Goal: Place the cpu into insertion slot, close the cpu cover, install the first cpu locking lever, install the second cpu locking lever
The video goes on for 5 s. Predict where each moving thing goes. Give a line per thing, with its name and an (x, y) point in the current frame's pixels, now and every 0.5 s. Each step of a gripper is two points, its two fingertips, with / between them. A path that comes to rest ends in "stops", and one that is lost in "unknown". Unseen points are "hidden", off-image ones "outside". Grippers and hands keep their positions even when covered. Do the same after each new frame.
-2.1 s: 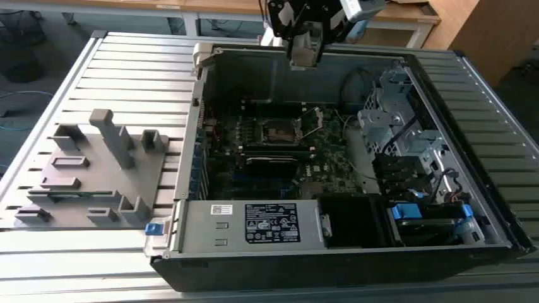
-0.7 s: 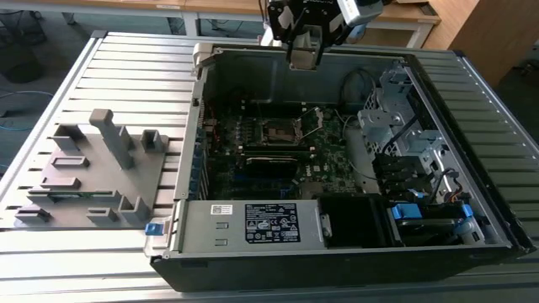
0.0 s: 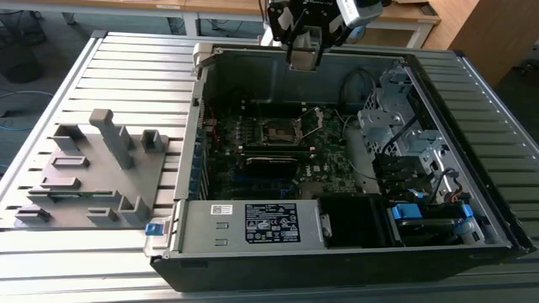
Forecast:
square silver CPU: (303, 61) (303, 63) (302, 65) (302, 66) (302, 66) (301, 68) (301, 70) (301, 70) (300, 71) stops
gripper: (314, 66)/(289, 65) (313, 69)/(289, 67) (313, 71)/(289, 70) (313, 71)/(289, 70) (313, 71)/(289, 70) (313, 73)/(288, 72) (312, 74)/(288, 73) (312, 74)/(288, 73) (312, 75)/(288, 74) (312, 77)/(288, 76) (311, 79)/(287, 79)

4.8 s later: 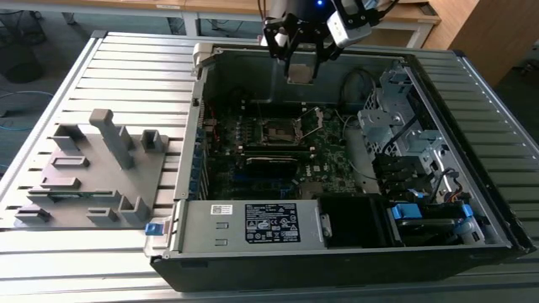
square silver CPU: (300, 74) (298, 77) (297, 79) (295, 81) (294, 83) (294, 85) (293, 87) (293, 88) stops
gripper: (311, 78)/(288, 78) (309, 81)/(285, 81) (307, 84)/(283, 84) (306, 86)/(283, 86) (306, 87)/(282, 87) (305, 88)/(282, 88) (305, 91)/(282, 91) (305, 91)/(282, 91) (304, 93)/(281, 93) stops

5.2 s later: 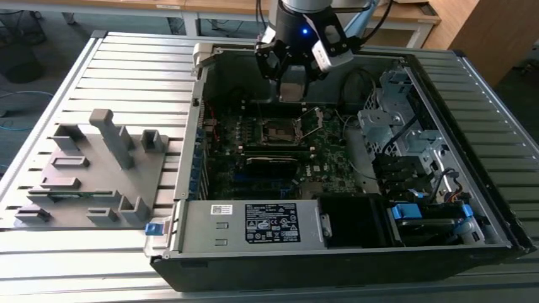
square silver CPU: (291, 93) (290, 95) (289, 98) (287, 101) (286, 103) (286, 105) (286, 106) (286, 108) stops
gripper: (302, 96)/(280, 96) (301, 97)/(279, 97) (299, 101)/(277, 101) (298, 103)/(276, 103) (297, 105)/(275, 106) (297, 108)/(275, 108) (296, 110)/(275, 111) (296, 111)/(275, 111) stops

